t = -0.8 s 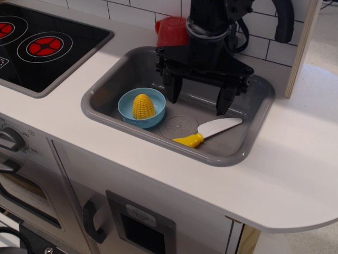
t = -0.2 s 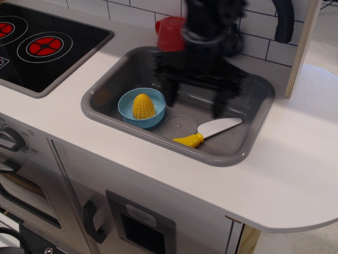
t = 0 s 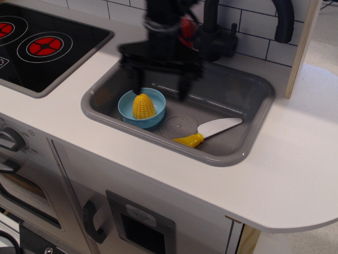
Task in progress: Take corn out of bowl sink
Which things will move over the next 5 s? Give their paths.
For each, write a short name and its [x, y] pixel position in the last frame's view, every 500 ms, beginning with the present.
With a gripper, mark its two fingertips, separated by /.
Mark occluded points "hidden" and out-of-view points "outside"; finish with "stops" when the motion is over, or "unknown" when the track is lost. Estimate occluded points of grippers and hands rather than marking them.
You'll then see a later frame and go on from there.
yellow toy corn: [144, 107] [144, 107] [144, 107] [144, 107] [144, 107] [138, 108] [132, 94] [133, 76] [161, 70] [184, 80] [186, 88]
black robot gripper: [137, 94]/[183, 99] [117, 87]/[159, 90] [107, 85]/[147, 86] [113, 91]/[150, 92] [118, 103]/[155, 103] [123, 111]/[150, 111] [119, 99]/[145, 98] [120, 82]/[147, 79] [149, 77]/[175, 74] [172, 85]/[197, 81] [173, 88]/[202, 84]

